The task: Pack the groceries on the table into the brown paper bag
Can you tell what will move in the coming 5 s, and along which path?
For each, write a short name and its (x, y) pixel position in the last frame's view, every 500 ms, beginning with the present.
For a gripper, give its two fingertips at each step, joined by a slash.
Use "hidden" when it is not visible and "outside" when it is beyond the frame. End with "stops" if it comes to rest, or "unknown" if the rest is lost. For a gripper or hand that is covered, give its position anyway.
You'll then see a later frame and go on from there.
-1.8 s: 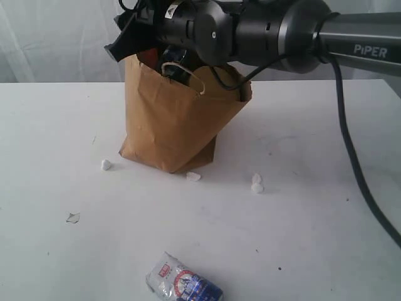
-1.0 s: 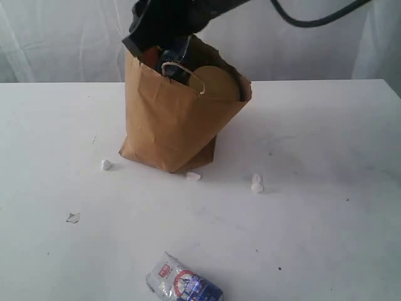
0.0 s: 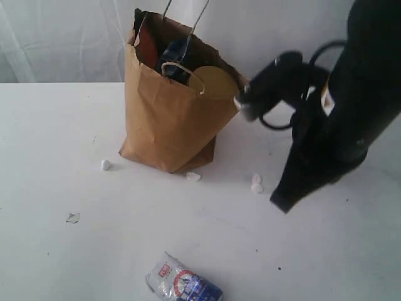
small white garlic clove: (257, 188) (257, 188) (257, 188) (257, 188) (257, 188) (257, 188) (257, 188) (257, 188) hidden hidden (207, 166)
robot's right gripper: (306, 175)/(306, 175) (287, 224)/(310, 209) (244, 175)/(264, 168) (244, 181)/(263, 175) (236, 128)/(257, 122) (318, 73)/(324, 71) (292, 159)/(292, 159) (252, 182)/(270, 174) (245, 190)/(259, 181) (251, 190)/(255, 188) (242, 192)/(245, 191)

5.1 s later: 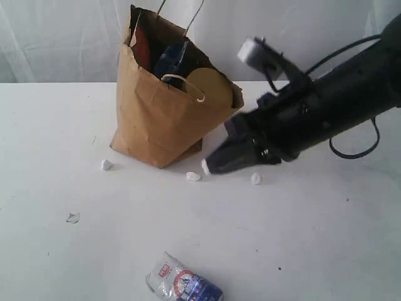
small white garlic clove: (207, 166) hidden (148, 54) hidden hidden hidden hidden hidden hidden hidden hidden
robot's right gripper: (219, 173)/(221, 173) outside (154, 14)/(164, 15) (150, 7)/(177, 6) (278, 51)/(279, 51) (297, 128)/(299, 127) (251, 167)/(261, 164) (254, 147)/(265, 144) (277, 169)/(287, 164) (257, 178)/(272, 171) (241, 177)/(256, 169)

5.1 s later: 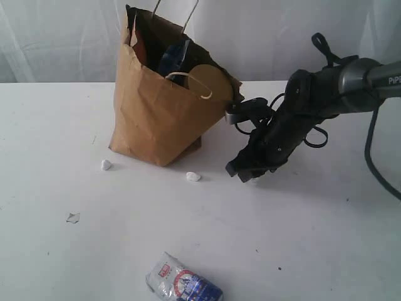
small white garlic clove: (256, 179) hidden (226, 150) (149, 21) hidden (157, 67) (157, 67) (157, 67) (157, 67) hidden hidden
robot's left gripper: outside outside outside outside outside outside outside outside outside (19, 206)/(21, 206) (97, 114)/(122, 121)
robot's right gripper: (242, 178)/(256, 171) (251, 186)/(254, 185) (251, 169)/(254, 168) outside (164, 20)/(167, 19) (157, 26)/(175, 23) outside (364, 153)/(364, 153) (190, 184)/(190, 184) (182, 198)/(182, 198) (182, 199)/(182, 199)

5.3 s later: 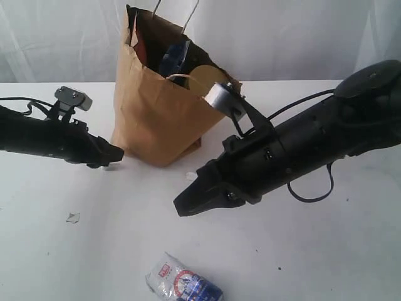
small white garlic clove: (106, 165) (102, 159) (98, 152) hidden hidden hidden hidden hidden hidden hidden hidden
robot's left gripper: (106, 133)/(128, 142) (116, 147)/(127, 151) (108, 117)/(109, 118) outside outside outside (29, 37)/(31, 36) (27, 55)/(28, 55) (28, 64)/(30, 63) (31, 65)/(32, 64) (31, 65)/(33, 65)
robot's right gripper: (179, 209)/(179, 209) (178, 212)/(178, 212) (179, 215)/(179, 215) (184, 221)/(184, 221) (185, 223)/(185, 223) (217, 233)/(217, 233) (229, 166)/(239, 155) (194, 167)/(208, 155) (180, 181)/(197, 165) (189, 170)/(211, 155) (192, 178)/(198, 174)

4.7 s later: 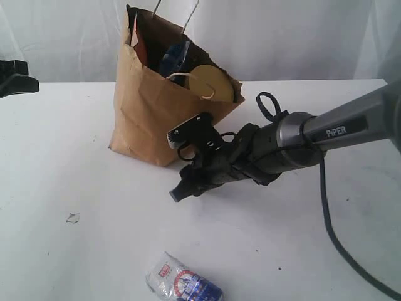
small white garlic clove: hidden hidden (138, 212) (60, 157) (142, 7) hidden hidden hidden hidden hidden hidden
robot's left gripper: (31, 65)/(33, 64) (31, 65)/(33, 65) (31, 65)/(33, 65) (31, 65)/(33, 65) (31, 65)/(33, 65) (37, 68)/(39, 67) (23, 57)/(25, 56) outside outside outside outside
robot's right gripper: (186, 181)/(206, 167) (194, 173)/(195, 172) (156, 199)/(157, 198) (66, 154)/(67, 154) (145, 14)/(146, 13) (151, 31)/(165, 26) outside (312, 90)/(312, 90) (391, 40)/(391, 40) (290, 102)/(290, 102) (235, 287)/(236, 287)

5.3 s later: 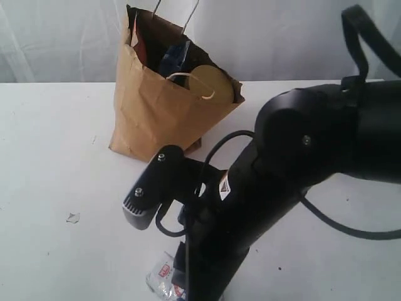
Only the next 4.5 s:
blue and white packet: (184, 283) (184, 283) (184, 283) (184, 283) (186, 281) (153, 141) (119, 1) hidden hidden hidden
robot's right gripper: (180, 287)/(190, 256) (155, 268)/(172, 235) (145, 277)/(175, 230) (155, 299)/(183, 254) (161, 298)/(183, 263) (127, 239)/(149, 207) outside outside outside (147, 11)/(174, 12)

